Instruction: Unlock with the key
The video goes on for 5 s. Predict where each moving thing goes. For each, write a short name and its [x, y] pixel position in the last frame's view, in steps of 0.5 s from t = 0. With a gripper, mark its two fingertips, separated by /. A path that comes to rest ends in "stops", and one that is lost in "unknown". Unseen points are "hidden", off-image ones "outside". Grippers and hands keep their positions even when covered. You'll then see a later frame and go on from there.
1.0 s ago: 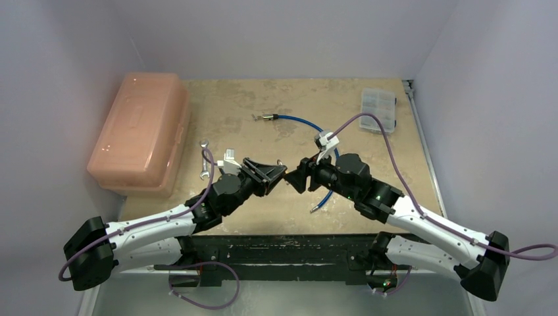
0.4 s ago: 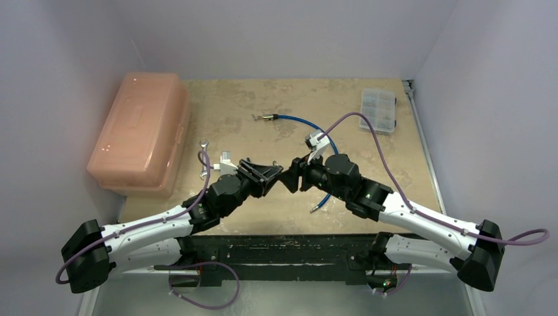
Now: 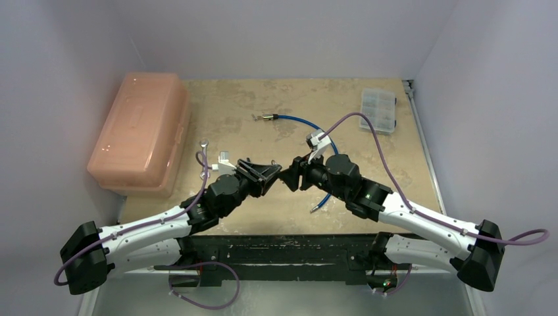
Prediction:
small brass padlock: [276, 168] [276, 167] [276, 167] [276, 167] [278, 168] [279, 174] [278, 179] [280, 178] [285, 176] stops
robot's right gripper: [278, 173]/[289, 166] [276, 174]/[287, 168] [277, 172]/[287, 166] [276, 169]/[282, 167] [282, 170]/[283, 170] [281, 181]/[282, 180] [279, 182]/[280, 181] [279, 183]/[281, 182] [286, 177]/[288, 176] [288, 179]/[290, 178] [289, 182]/[291, 180]

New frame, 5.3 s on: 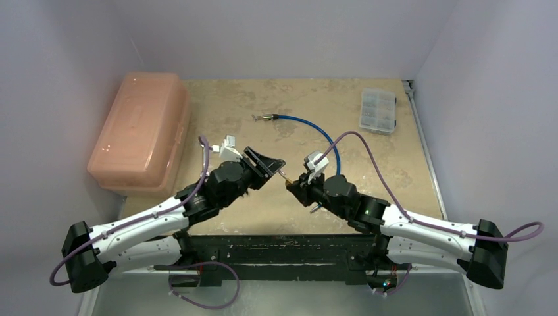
small brass padlock: [287, 180] [282, 184] [276, 191] [270, 188] [268, 176] [269, 172] [270, 170] stops
robot's left gripper: [276, 168]/[283, 162] [266, 164]/[280, 156] [228, 147]/[255, 145] [208, 154]/[239, 158] [224, 156]/[253, 168] [231, 158]/[257, 172] stops
robot's right gripper: [288, 185]/[290, 184] [283, 189]/[284, 187] [276, 196]/[277, 195] [272, 194]/[273, 194] [269, 177]/[270, 177] [268, 170]/[269, 170] [263, 164]/[274, 167] [266, 161]/[283, 165] [278, 148]/[297, 148] [297, 131]/[318, 129] [324, 155]/[341, 147]

